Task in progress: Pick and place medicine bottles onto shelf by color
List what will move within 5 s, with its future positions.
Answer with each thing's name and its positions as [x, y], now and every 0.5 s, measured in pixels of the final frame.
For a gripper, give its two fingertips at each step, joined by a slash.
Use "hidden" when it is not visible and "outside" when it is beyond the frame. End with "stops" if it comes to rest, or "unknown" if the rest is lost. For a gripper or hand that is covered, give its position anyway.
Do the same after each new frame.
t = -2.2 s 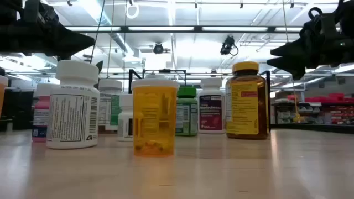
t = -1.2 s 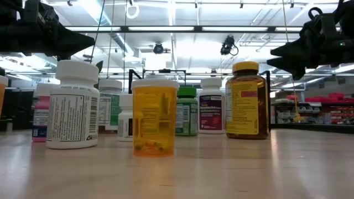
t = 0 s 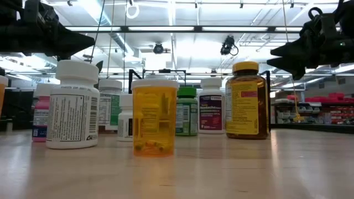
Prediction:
robot's right gripper: [270, 54]/[266, 63] [270, 54]/[266, 63] [270, 54]/[266, 63] [270, 46]/[266, 56] [272, 27]/[267, 39] [266, 38]/[262, 51] [263, 35]/[259, 46] [246, 46]/[244, 55] [230, 61]/[229, 71] [216, 67]/[215, 76] [210, 79]/[208, 87]

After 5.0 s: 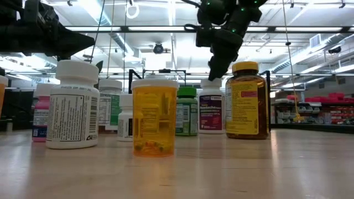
white bottle with magenta label: [212, 106] [212, 106] [212, 106] [213, 106] [213, 103] [219, 92] [227, 86] [230, 89] [228, 90] [226, 91] [231, 96]
robot's right gripper: [210, 79]/[208, 87] [210, 89]/[208, 94] [211, 102]/[209, 106] [211, 103]/[209, 106] [215, 102]/[211, 105] [220, 78]/[216, 84] [229, 85]/[225, 88] [231, 90]/[228, 90] [223, 86]/[222, 87] [225, 90]/[225, 92] [229, 96]/[228, 97]

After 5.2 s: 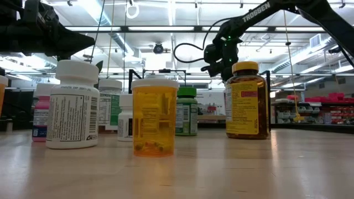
robot's right gripper: [231, 97]/[230, 98] [233, 97]/[232, 97] [232, 97]/[232, 98] [227, 96]/[227, 97] [220, 95]/[219, 96] [209, 89]/[206, 92] [202, 72]/[198, 77] [195, 45]/[189, 54] [202, 44]/[193, 55] [209, 32]/[197, 47] [228, 69]/[218, 78]

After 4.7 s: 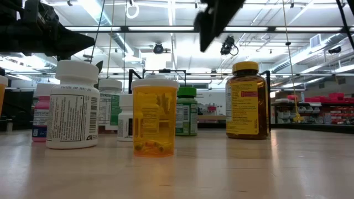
amber bottle with yellow cap: [247, 101] [247, 101] [247, 101] [246, 101] [245, 101] [243, 96] [241, 91] [243, 92] [245, 87] [243, 72] [233, 68]
robot's right gripper: [218, 40]/[206, 54] [237, 79]/[227, 87] [253, 99]/[241, 104] [249, 100]/[239, 105] [249, 101]/[239, 105] [252, 98]/[242, 103] [244, 88]/[236, 94] [246, 88]/[239, 96] [247, 83]/[241, 91] [245, 67]/[243, 75] [233, 64]/[232, 70]

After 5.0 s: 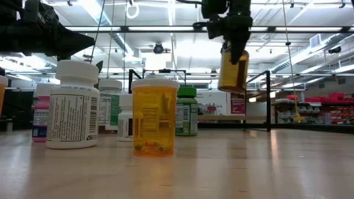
amber bottle with yellow cap: [233, 68] [237, 79] [241, 91] [240, 94] stops
robot's right gripper: [233, 64]/[232, 70] [238, 74]/[238, 77] [239, 90]/[241, 92] [238, 93]/[240, 94] [237, 90]/[239, 90] [232, 80]/[235, 81] [228, 70]/[231, 73] [215, 61]/[218, 64] [194, 45]/[196, 52] [172, 34]/[172, 46] [152, 40]/[151, 51]

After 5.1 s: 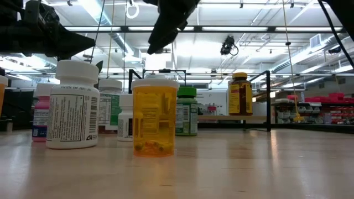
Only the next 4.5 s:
green bottle: [186, 112] [186, 112] [186, 112] [186, 112] [187, 106] [191, 93] [197, 85] [207, 92] [208, 97] [208, 101]
robot's right gripper: [152, 42]/[150, 53] [168, 83]/[164, 89] [182, 102]/[177, 105] [184, 116]/[180, 116] [183, 116]/[182, 117] [191, 95]/[187, 97] [197, 89]/[195, 91] [204, 95]/[205, 96] [204, 100]/[204, 101] [204, 102]/[205, 103]

